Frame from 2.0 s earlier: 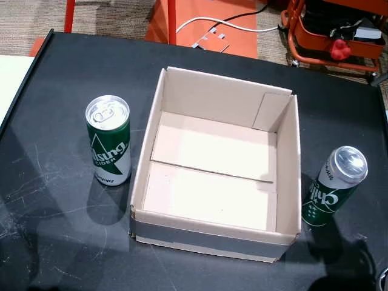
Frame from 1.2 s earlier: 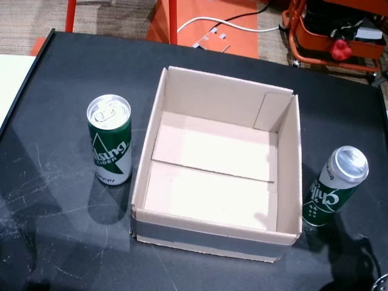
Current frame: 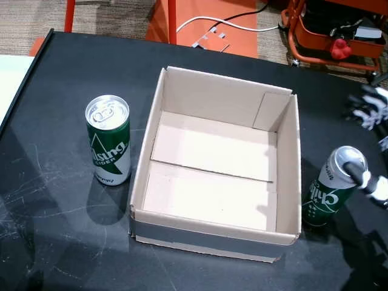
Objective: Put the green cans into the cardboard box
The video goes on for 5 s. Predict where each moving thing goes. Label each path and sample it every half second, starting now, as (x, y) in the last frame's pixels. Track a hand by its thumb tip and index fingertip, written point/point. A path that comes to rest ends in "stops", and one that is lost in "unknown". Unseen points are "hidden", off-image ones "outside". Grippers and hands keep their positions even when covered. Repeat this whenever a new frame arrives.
green soda can: (333, 187) (333, 187) (333, 187) (333, 187) (333, 186) (334, 184) (334, 182) (334, 180) (333, 180) (331, 175) (332, 173)
right robot hand: (346, 166)/(363, 88) (331, 173)/(344, 95) (332, 173)/(347, 106) (335, 176)/(349, 121) (333, 186)/(344, 138) (331, 182)/(343, 135) (330, 179)/(341, 133) (326, 176)/(336, 134) (314, 172)/(322, 137) (301, 167)/(310, 136) (298, 170)/(308, 140)

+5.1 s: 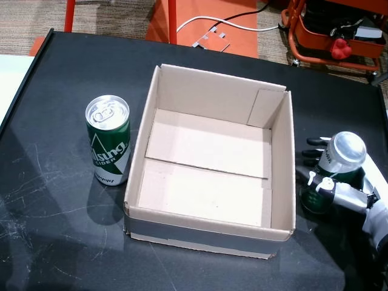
green soda can: (333, 173) (343, 173) (353, 174) (302, 110) (250, 46) (220, 27) (222, 75) (225, 108) (223, 134) (223, 156) (222, 156)
right robot hand: (298, 170)/(309, 141) (317, 168)/(325, 146) (335, 165)/(341, 152) (276, 102)/(282, 93) (216, 40)/(224, 35) (186, 28)/(192, 17) (201, 92)/(200, 60) (212, 134)/(206, 89) (223, 150)/(206, 104) (230, 158)/(204, 109) (229, 89)/(236, 43)

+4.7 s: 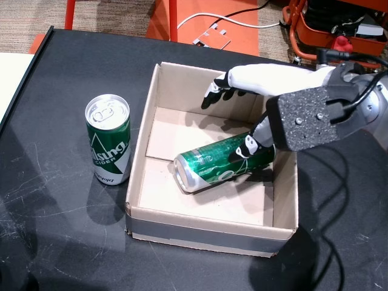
green soda can: (224, 161) (221, 152) (213, 149) (218, 149) stops
green soda can: (109, 141) (109, 141) (109, 141) (109, 141) (110, 140) (111, 140) (109, 139) (104, 138) (99, 135) (92, 132) (85, 128)
left robot hand: outside outside (73, 113)/(37, 20) (144, 127)/(111, 47) (150, 123)/(117, 53) (150, 117)/(118, 59) (137, 119)/(109, 73) (120, 128)/(97, 88) (104, 127)/(85, 91) (85, 122)/(69, 91) (65, 112)/(51, 88)
right robot hand: (231, 158)/(204, 107) (228, 44)/(258, 0) (342, 60)/(352, 3) (358, 92)/(346, 18) (367, 97)/(353, 23) (376, 102)/(359, 30) (384, 107)/(365, 40) (387, 112)/(370, 42) outside outside outside

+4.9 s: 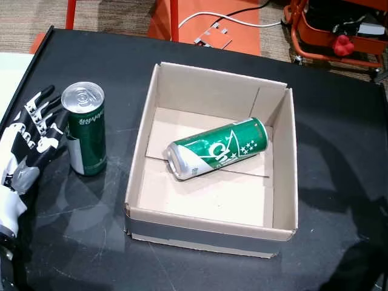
green soda can: (218, 149) (218, 149) (206, 148) (186, 147) (175, 146) (200, 146) (224, 147) (226, 147) (227, 147) (235, 161) (246, 170)
green soda can: (85, 129) (84, 128) (76, 130) (63, 135) (54, 138) (60, 134) (65, 130) (64, 130) (63, 130) (50, 127) (45, 126)
open cardboard box: (212, 160) (212, 160) (197, 159) (174, 158) (158, 156) (177, 152) (196, 149) (198, 149) (199, 149) (201, 155) (205, 159)
left robot hand: (65, 112)/(52, 88) (62, 113)/(44, 91) (67, 121)/(41, 99) (76, 135)/(40, 110) (84, 143)/(41, 117) (84, 133)/(48, 104) (84, 122)/(55, 91) (82, 124)/(52, 94) (79, 127)/(50, 97) (75, 123)/(38, 105) (72, 127)/(34, 110)
right robot hand: outside outside outside outside (100, 179)/(94, 154) (123, 176)/(121, 128) (145, 173)/(149, 102) (147, 172)/(150, 102) (149, 171)/(152, 102) (211, 139)/(194, 105) outside

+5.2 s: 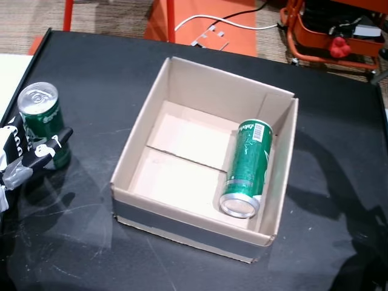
green soda can: (247, 169) (244, 168) (241, 167) (232, 165) (236, 165) (236, 165) (238, 164) (231, 165) stops
green soda can: (45, 126) (47, 126) (48, 126) (24, 126) (17, 127) (25, 62) hidden (282, 47) (269, 68) (253, 94) (240, 102)
left robot hand: (70, 131)/(35, 110) (70, 129)/(36, 108) (69, 127)/(36, 105) (48, 120)/(44, 112) (41, 118)/(38, 111) (57, 59)/(52, 43) (144, 10)/(132, 6) (273, 63)/(268, 17) (285, 98)/(285, 44) (267, 122)/(271, 72) (257, 132)/(253, 82)

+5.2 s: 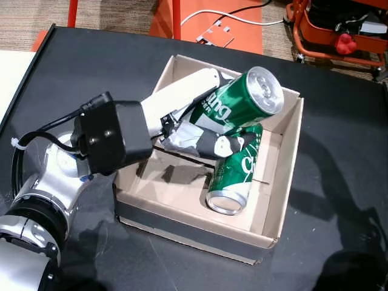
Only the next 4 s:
green soda can: (234, 165) (231, 165) (225, 167) stops
green soda can: (235, 105) (211, 124) (193, 130) (188, 126) (184, 121) stops
open cardboard box: (209, 159) (206, 159) (198, 159) stops
left robot hand: (253, 136)/(246, 86) (242, 148)/(240, 88) (226, 145)/(232, 96) outside outside outside (63, 16)/(27, 0) outside outside
right robot hand: outside outside outside outside (383, 106)/(343, 24) (381, 78)/(355, 18) (380, 56)/(364, 13) outside outside

